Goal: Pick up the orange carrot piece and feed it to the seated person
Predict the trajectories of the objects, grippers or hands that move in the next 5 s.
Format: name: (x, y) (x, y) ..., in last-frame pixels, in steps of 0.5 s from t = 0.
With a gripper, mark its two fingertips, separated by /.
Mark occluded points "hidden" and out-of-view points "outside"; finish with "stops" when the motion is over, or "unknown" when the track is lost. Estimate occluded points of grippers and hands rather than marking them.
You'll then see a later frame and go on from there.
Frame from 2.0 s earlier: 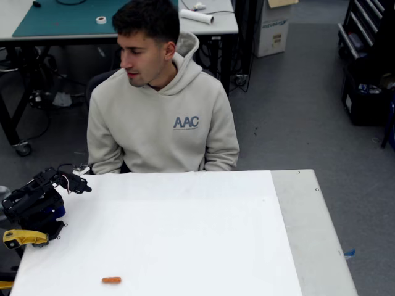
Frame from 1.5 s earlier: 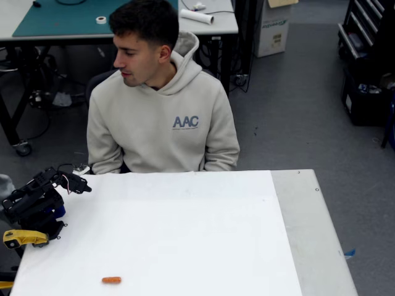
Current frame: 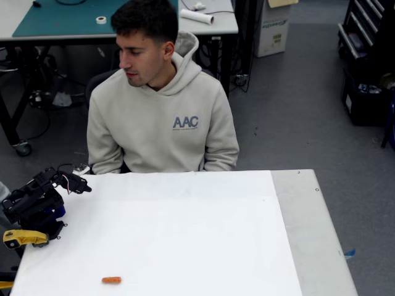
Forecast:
gripper: (91, 191)/(91, 191) (91, 191)/(91, 191) (91, 190)/(91, 190) (91, 189)/(91, 189) (103, 193)/(103, 193) (115, 209)/(115, 209) (124, 229)/(124, 229) (123, 248)/(123, 249) (118, 264)/(118, 264) (122, 267)/(122, 267) (113, 276)/(113, 276)

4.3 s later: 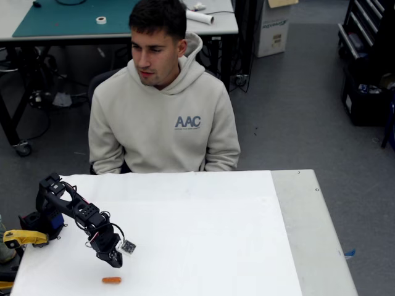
orange carrot piece: (112, 280) (112, 280) (112, 280) (112, 280) (112, 280) (112, 280) (112, 280) (112, 281) (111, 281) (111, 281) (124, 256)
gripper: (122, 266)/(122, 266) (115, 274)/(115, 274) (112, 277)/(112, 277) (113, 276)/(113, 276) (115, 275)/(111, 284) (110, 274)/(107, 284) (114, 278)/(111, 285) (115, 280)/(112, 287) (112, 282)/(110, 286) (111, 281)/(110, 285) (127, 267)/(126, 270)

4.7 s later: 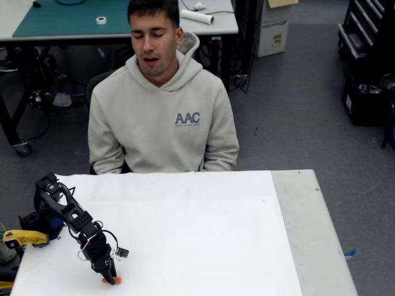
orange carrot piece: (112, 280) (132, 239) (152, 199) (167, 162) (163, 141) (160, 119) (156, 101) (149, 93) (143, 86) stops
gripper: (115, 278)/(114, 282) (139, 254)/(138, 257) (165, 209)/(165, 211) (170, 151)/(170, 152) (167, 120)/(168, 119) (162, 105)/(162, 103) (154, 94)/(154, 92) (150, 86)/(148, 84) (146, 83)/(144, 81) stops

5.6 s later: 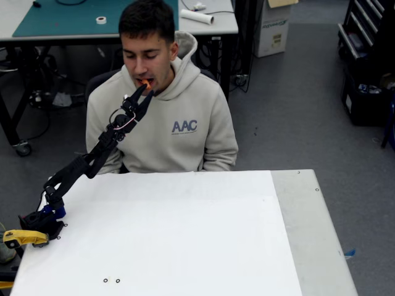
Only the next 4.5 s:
gripper: (154, 89)/(148, 84) (160, 95)/(157, 92) (174, 113)/(174, 113) (174, 124)/(174, 124) (151, 136)/(151, 136) (120, 146)/(120, 146) (110, 159)/(110, 159) (107, 170)/(107, 170) (98, 187)/(98, 187) (94, 190)/(94, 190)

